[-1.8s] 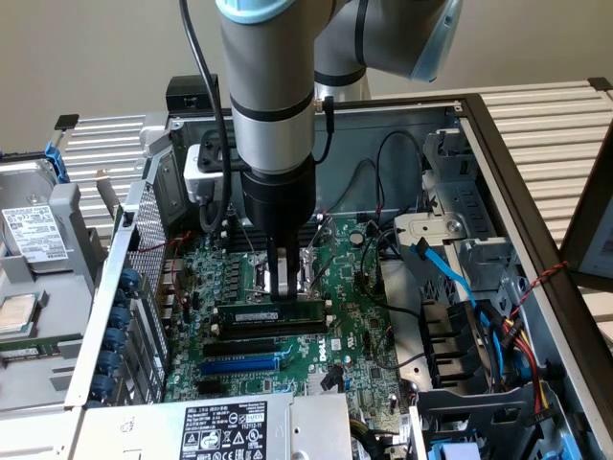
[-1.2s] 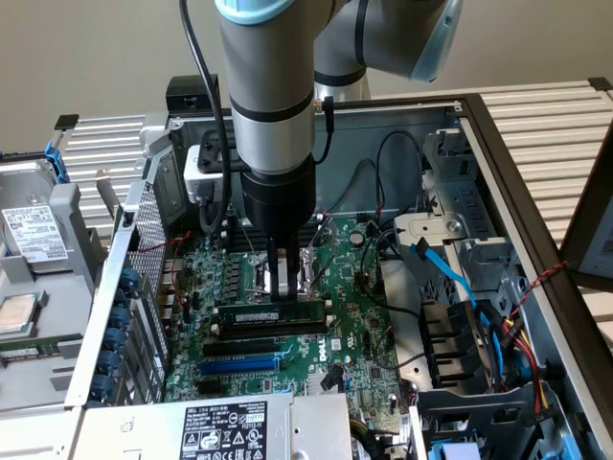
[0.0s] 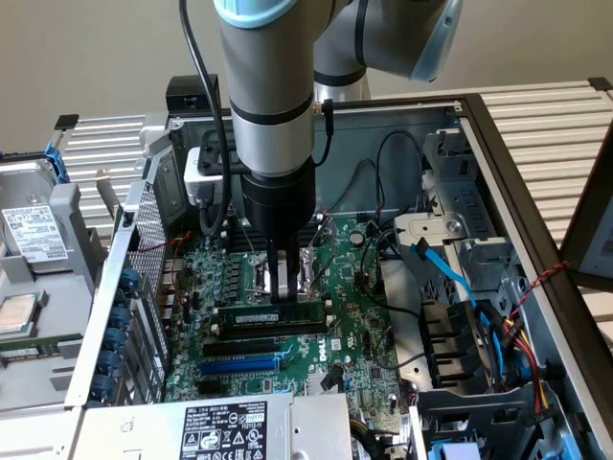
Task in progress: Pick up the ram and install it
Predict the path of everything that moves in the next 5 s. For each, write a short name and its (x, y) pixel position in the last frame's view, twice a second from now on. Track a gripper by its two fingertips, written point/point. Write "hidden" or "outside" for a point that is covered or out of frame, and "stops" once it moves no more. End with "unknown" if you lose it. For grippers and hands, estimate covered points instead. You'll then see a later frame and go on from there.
black robot gripper: (286, 314)/(285, 310) (286, 315)/(285, 311) (286, 315)/(285, 311) (286, 315)/(285, 311) (286, 317)/(285, 310) (286, 320)/(285, 307) (286, 316)/(285, 302) stops

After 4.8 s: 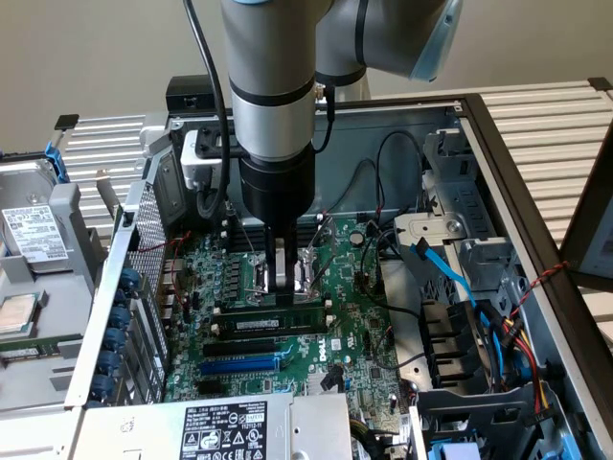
black robot gripper: (284, 306)/(284, 297) (284, 305)/(284, 298) (284, 305)/(284, 300) (284, 305)/(284, 301) (285, 308)/(284, 304) (285, 311)/(284, 308) (286, 313)/(285, 309) (286, 315)/(285, 311) (286, 316)/(285, 312) (281, 316)/(281, 312) (275, 316)/(274, 312)

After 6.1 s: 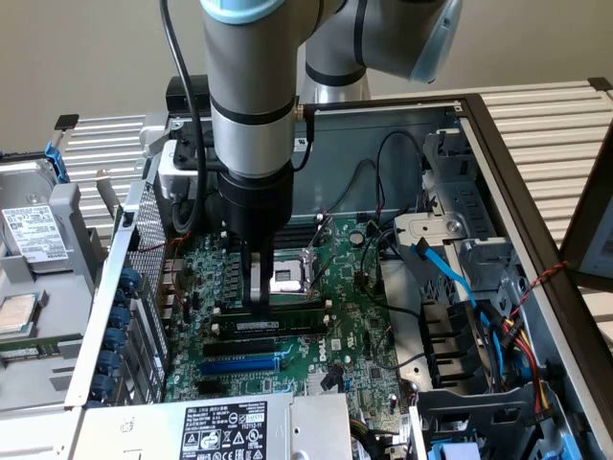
black robot gripper: (260, 315)/(260, 311) (260, 317)/(260, 314) (261, 318)/(261, 315) (266, 314)/(266, 311) (270, 311)/(270, 307) (274, 307)/(274, 303) stops

